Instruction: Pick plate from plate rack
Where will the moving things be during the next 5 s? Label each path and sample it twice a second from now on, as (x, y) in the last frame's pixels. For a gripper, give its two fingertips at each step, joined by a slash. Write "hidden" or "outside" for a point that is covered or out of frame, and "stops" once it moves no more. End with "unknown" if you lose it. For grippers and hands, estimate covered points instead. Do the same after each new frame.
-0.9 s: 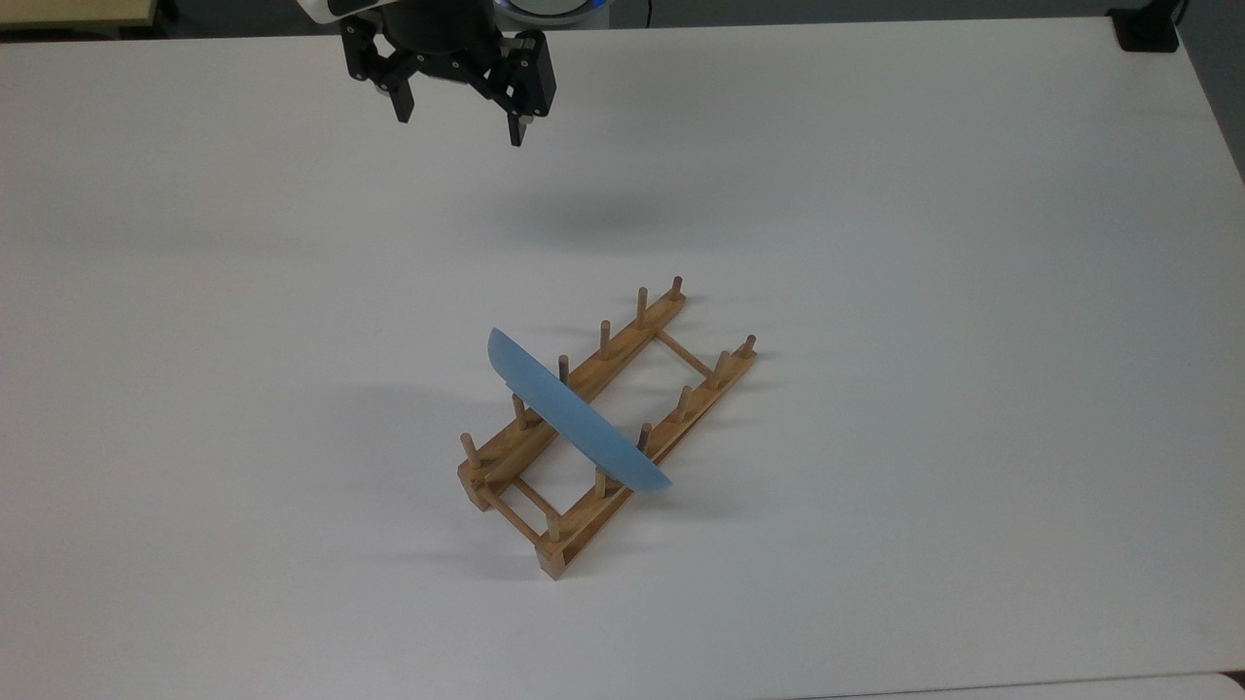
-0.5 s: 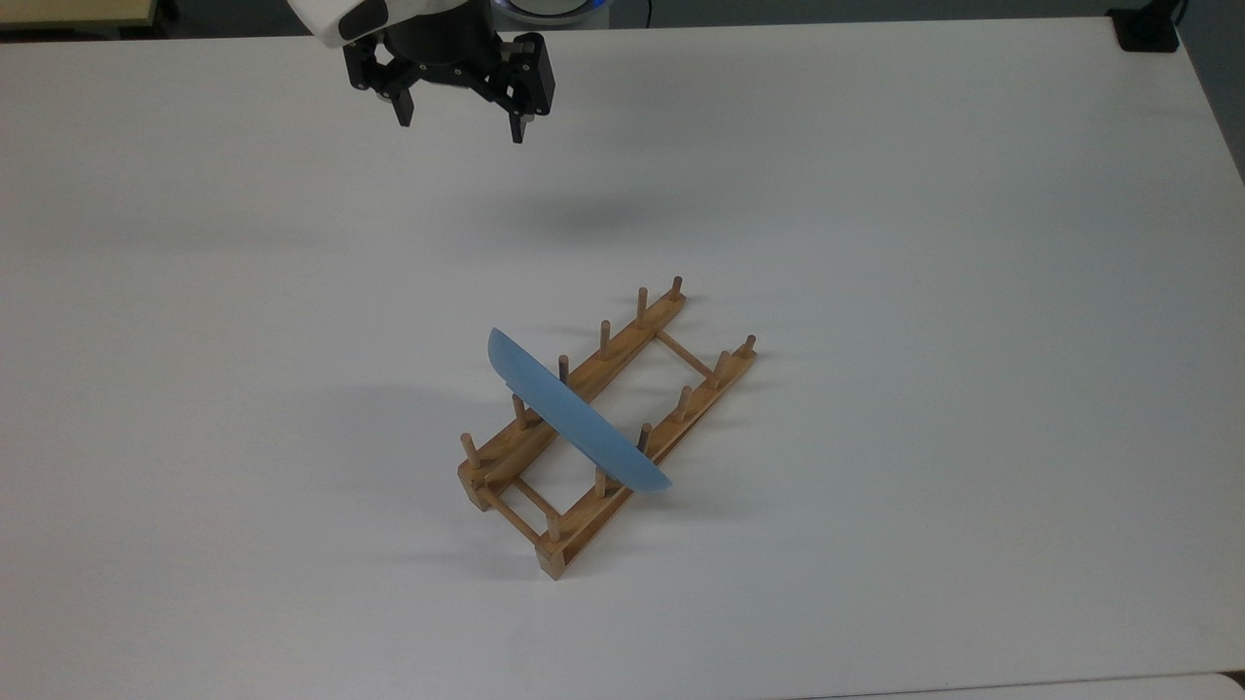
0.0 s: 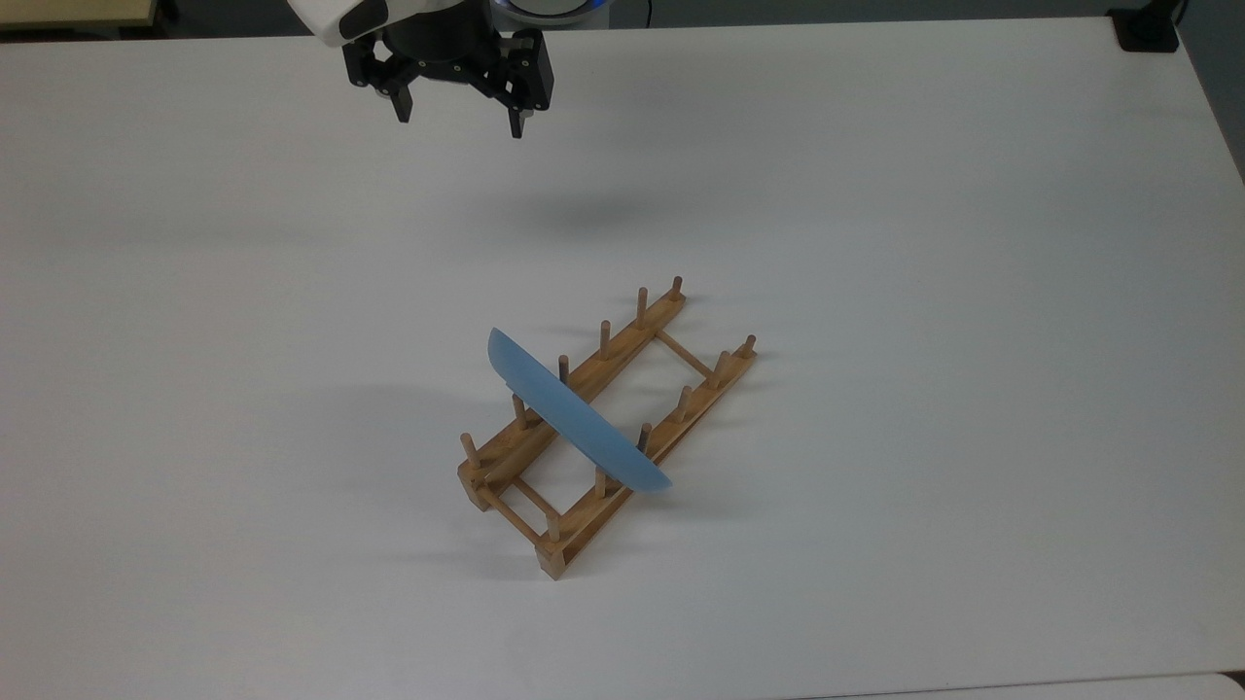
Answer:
blue plate: (578, 412) (578, 412) (578, 412) (578, 412) (578, 412) (578, 412) (581, 415) (585, 415) (563, 380) (446, 321) (410, 283)
gripper: (411, 116)/(514, 130) (375, 112)/(484, 124) (321, 236)/(426, 251) (463, 298)/(557, 303) (481, 344)/(551, 348) (510, 370)/(556, 372) (517, 373)/(531, 374) (512, 367)/(520, 368) (469, 291)/(479, 294) (323, 254)/(332, 256) (293, 219)/(300, 220)

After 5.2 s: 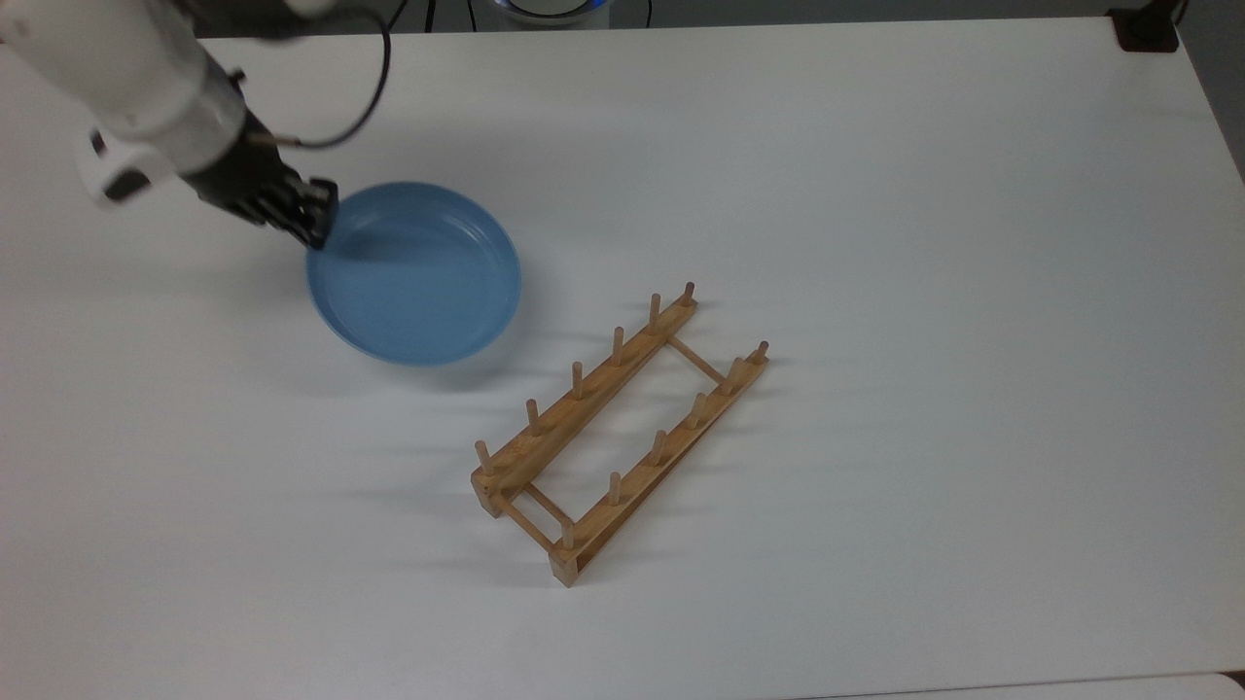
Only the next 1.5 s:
blue plate: (412, 272) (424, 313) stops
gripper: (319, 244)/(326, 244) (338, 299)/(344, 299) (279, 291)/(341, 295) (333, 145)/(439, 159)

